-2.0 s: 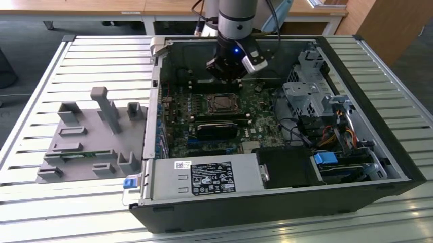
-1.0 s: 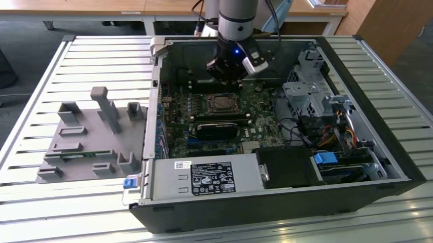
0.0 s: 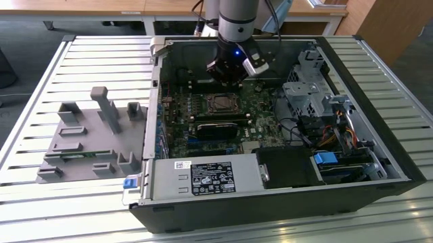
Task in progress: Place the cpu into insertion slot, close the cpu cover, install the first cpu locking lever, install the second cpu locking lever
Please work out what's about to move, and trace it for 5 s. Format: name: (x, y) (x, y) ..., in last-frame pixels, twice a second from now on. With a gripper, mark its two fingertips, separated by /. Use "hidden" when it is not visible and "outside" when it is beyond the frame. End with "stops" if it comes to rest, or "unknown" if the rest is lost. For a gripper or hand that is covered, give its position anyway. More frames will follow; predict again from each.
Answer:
metal CPU locking lever: (218, 94) (218, 94) (218, 95) (219, 97) (219, 97) (219, 97) (219, 97) (219, 99) (219, 102) stops
gripper: (227, 95)/(227, 95) (228, 96)/(227, 96) (228, 98)/(228, 98) (228, 100)/(228, 100) (229, 100)/(228, 100) (229, 97)/(229, 97) (229, 99)/(229, 99) (230, 103)/(230, 103) (231, 106)/(231, 106) stops

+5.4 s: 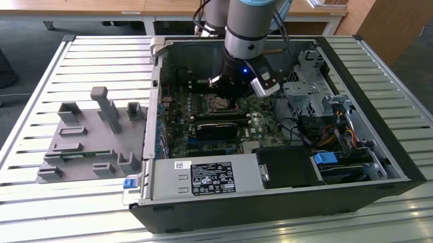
gripper: (231, 111)/(231, 111) (230, 111)/(230, 111) (228, 112)/(227, 112) (223, 112)/(223, 113) (221, 113)/(221, 113) (221, 114)/(220, 114) (220, 113)/(220, 113) (220, 114)/(220, 114) (217, 114)/(217, 114) (216, 115)/(215, 115) (215, 117)/(215, 117)

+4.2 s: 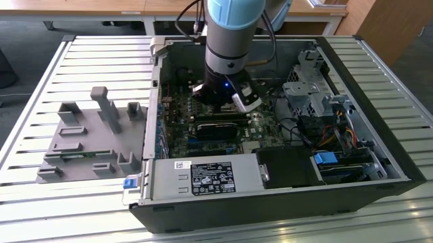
gripper: (216, 115)/(216, 115) (215, 116)/(215, 116) (215, 118)/(215, 118) (214, 119)/(214, 119) (213, 118)/(213, 118) (211, 119)/(211, 119) stops

